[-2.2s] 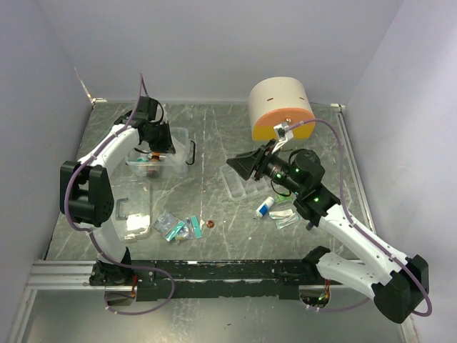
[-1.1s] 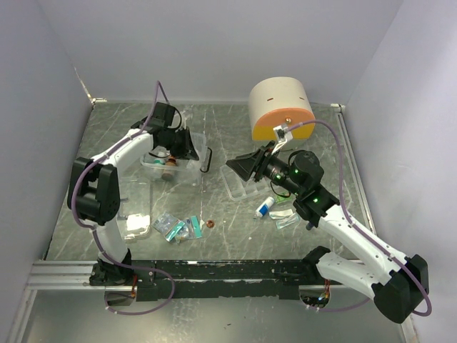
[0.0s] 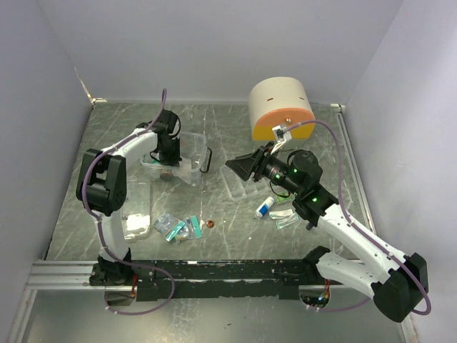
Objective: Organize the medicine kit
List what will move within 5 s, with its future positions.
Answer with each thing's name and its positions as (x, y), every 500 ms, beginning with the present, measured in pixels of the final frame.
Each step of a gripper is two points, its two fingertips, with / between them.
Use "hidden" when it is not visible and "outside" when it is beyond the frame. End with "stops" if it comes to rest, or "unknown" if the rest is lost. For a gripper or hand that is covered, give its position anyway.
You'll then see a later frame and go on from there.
teal-edged bag with tape roll: (189, 229) (189, 229) (189, 229) (189, 229) (189, 229) (189, 229) (189, 228) (189, 228) (190, 227) hidden (187, 240)
robot's left gripper: (179, 168)/(180, 168) (186, 166)/(188, 166) (180, 168)/(190, 167) (177, 163)/(187, 163) (168, 143)/(179, 143) (134, 123)/(151, 123) (119, 115)/(144, 116) (122, 117)/(146, 118) stops
robot's right gripper: (227, 161)/(235, 158) (227, 162)/(235, 158) (227, 162)/(235, 159) (227, 162)/(235, 158) (213, 178)/(223, 175) (181, 215)/(192, 205) (162, 245)/(167, 229) (168, 243)/(170, 229) (171, 230)/(171, 229) (165, 217)/(166, 216) (179, 212)/(179, 211)

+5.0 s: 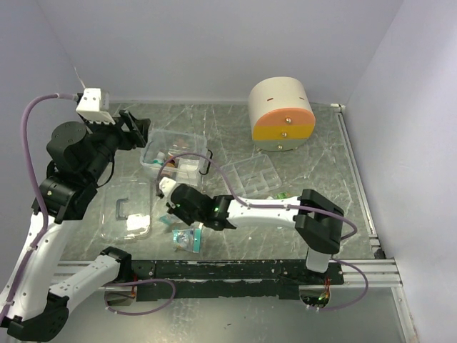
teal-topped bag of sachets: (171, 218) (191, 196) (199, 189) (203, 190) (205, 187) (205, 184) (197, 161) (194, 153) (194, 152) (194, 155) (192, 159)
robot's left gripper: (125, 118)/(149, 119) (149, 138)/(170, 144) (185, 160)/(194, 178) (200, 177)/(203, 196) (202, 182)/(204, 195) (202, 185)/(203, 188) (194, 170)/(196, 172) (182, 153)/(185, 153) (190, 159)/(193, 159) (192, 165)/(198, 164) (189, 165)/(190, 165)
robot's right gripper: (179, 211)/(179, 210) (193, 195)/(194, 194) (210, 191)/(210, 190) (212, 190)/(212, 188) (213, 184)/(214, 183) (214, 180)/(214, 179) (220, 179)/(228, 167) (217, 182)/(226, 170) (211, 187)/(219, 177) (208, 187)/(216, 177) (207, 188)/(215, 178)

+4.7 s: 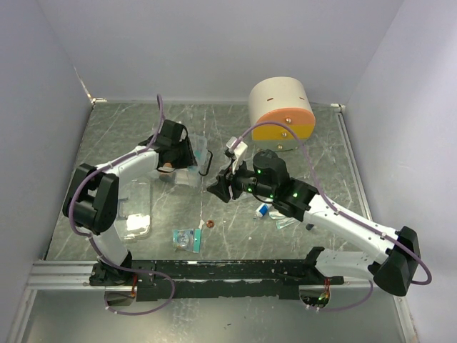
teal-topped bag of sachets: (193, 159) (191, 159) (189, 159) (187, 168) stops
teal-edged bag with tape roll: (187, 240) (187, 240) (187, 240) (187, 240) (187, 240) (187, 240) (187, 240) (187, 240) (188, 239) (192, 234) (202, 211)
robot's left gripper: (190, 166)/(196, 164) (187, 166)/(187, 166) (183, 164)/(183, 164) (174, 166)/(183, 165) (163, 146)/(176, 145) (138, 140)/(162, 140) (128, 138)/(152, 136) (128, 138)/(153, 136) (127, 138)/(152, 136) (128, 139)/(153, 136) (166, 156)/(184, 159)
robot's right gripper: (207, 188)/(215, 178) (207, 188)/(215, 178) (206, 188)/(214, 178) (206, 186)/(214, 177) (209, 183)/(218, 176) (191, 218)/(202, 209) (179, 234)/(192, 222) (180, 241)/(192, 229) (182, 237)/(189, 230) (189, 229)/(191, 227) (202, 205)/(204, 203)

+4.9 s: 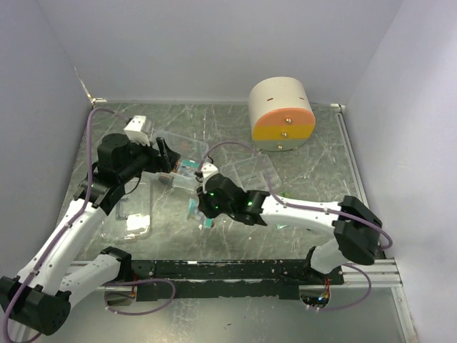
teal-edged bag with tape roll: (201, 213) (209, 195) (207, 191) (206, 187) (194, 164) (185, 153) (186, 161) (187, 165) (188, 169) stops
robot's left gripper: (159, 152)/(179, 155) (189, 181)/(198, 184) (196, 190)/(200, 191) (196, 188)/(198, 188) (186, 169)/(188, 169) (180, 157)/(182, 157) (182, 166)/(185, 165) (185, 166)/(188, 164) (175, 167)/(185, 162) (176, 153)/(187, 151) (188, 160)/(192, 159)
robot's right gripper: (199, 208)/(201, 206) (209, 188)/(211, 186) (207, 184)/(210, 182) (205, 182)/(209, 180) (208, 177)/(222, 171) (213, 181)/(227, 175) (211, 183)/(224, 178) (210, 187)/(223, 181) (209, 187)/(222, 181) (209, 188)/(222, 182) (211, 189)/(224, 184)

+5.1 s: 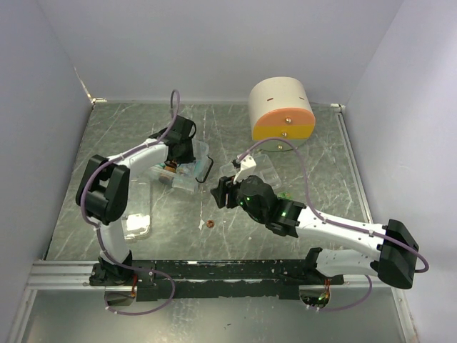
white bottle with blue label: hidden hidden hidden hidden hidden (264, 207) (264, 207) hidden hidden hidden (212, 164)
robot's left gripper: (189, 161)/(192, 161) (185, 169)/(187, 168) (181, 173)/(183, 173) (181, 175)/(183, 176) (181, 167)/(184, 167) (163, 142)/(176, 142) (155, 140)/(174, 143) (160, 140)/(178, 144) (167, 143)/(184, 146) (193, 150)/(206, 153) (197, 155)/(208, 157)
robot's right gripper: (212, 189)/(225, 184) (212, 189)/(225, 184) (212, 189)/(225, 185) (212, 189)/(225, 184) (218, 187)/(231, 184) (252, 192)/(268, 197) (260, 202)/(271, 206) (260, 208)/(268, 212) (258, 207)/(263, 209) (238, 189)/(243, 188) (213, 174)/(217, 170)

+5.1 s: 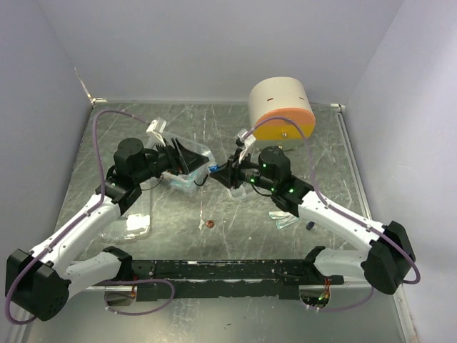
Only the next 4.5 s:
white bottle with blue label: (212, 164) (207, 166) (198, 162) (186, 153) (178, 147) (176, 149) (176, 151) (174, 154) stops
robot's left gripper: (198, 158)/(208, 159) (203, 164)/(208, 163) (200, 161)/(203, 160) (177, 148)/(181, 145) (171, 145)/(176, 142) (172, 148)/(176, 145) (170, 148)/(178, 141) (166, 149)/(174, 144) (159, 145)/(167, 141) (164, 145)/(167, 144)
robot's right gripper: (211, 173)/(215, 170) (205, 173)/(208, 169) (201, 176)/(209, 167) (213, 172)/(224, 163) (220, 175)/(231, 168) (220, 177)/(232, 170) (220, 178)/(231, 172) (218, 179)/(230, 173) stops

